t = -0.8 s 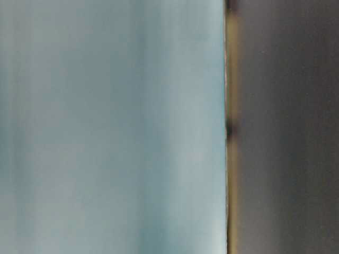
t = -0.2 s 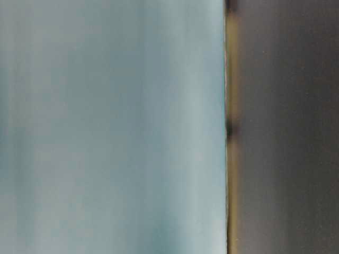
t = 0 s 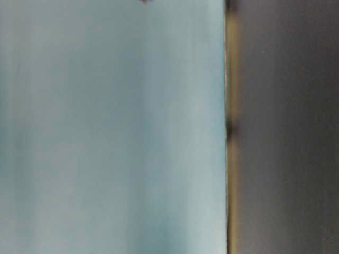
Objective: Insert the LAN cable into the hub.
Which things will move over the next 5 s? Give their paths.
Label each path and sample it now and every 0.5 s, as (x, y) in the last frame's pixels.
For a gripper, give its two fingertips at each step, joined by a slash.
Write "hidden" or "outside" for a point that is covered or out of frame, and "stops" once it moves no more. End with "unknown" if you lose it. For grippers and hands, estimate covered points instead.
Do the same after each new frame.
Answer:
grey USB hub: hidden hidden hidden hidden hidden hidden (291, 211) (290, 211) (288, 210) (287, 207) (288, 203)
left gripper: outside outside (317, 247)/(325, 252) (328, 237)/(333, 244) (324, 229)/(331, 238) (304, 228)/(318, 236) (284, 227)/(306, 234) (275, 226)/(301, 233) (274, 225)/(299, 231) (274, 220)/(298, 226) (275, 213)/(299, 220)
right gripper: (144, 3)/(150, 0) (182, 25)/(189, 11) (197, 35)/(205, 16) (198, 33)/(204, 15) (220, 40)/(230, 23) (259, 53)/(275, 37) (298, 66)/(320, 51) (326, 78)/(338, 62) (338, 85)/(338, 66) outside outside

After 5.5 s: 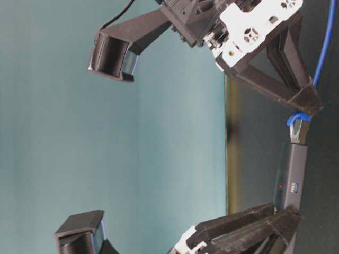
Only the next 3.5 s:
grey USB hub: (289, 199) (291, 196) (292, 194) (295, 193) (299, 193) (302, 193) (301, 194) (298, 197)
blue LAN cable: (313, 90) (317, 99) (322, 108) (324, 112) (324, 113) (325, 115) (325, 116) (324, 117)
left gripper: (276, 206)/(300, 213) (278, 199)/(301, 207) (279, 192)/(302, 200) (283, 188)/(305, 196) (288, 185)/(310, 194) (293, 183)/(316, 192) (293, 182)/(316, 192) (290, 183)/(313, 192)
right gripper: (307, 113)/(319, 110) (315, 112)/(327, 110) (323, 111)/(334, 110) (326, 112)/(337, 112) (327, 115)/(337, 115) (327, 119)/(337, 118) (326, 123)/(336, 122) (324, 128)/(335, 126)

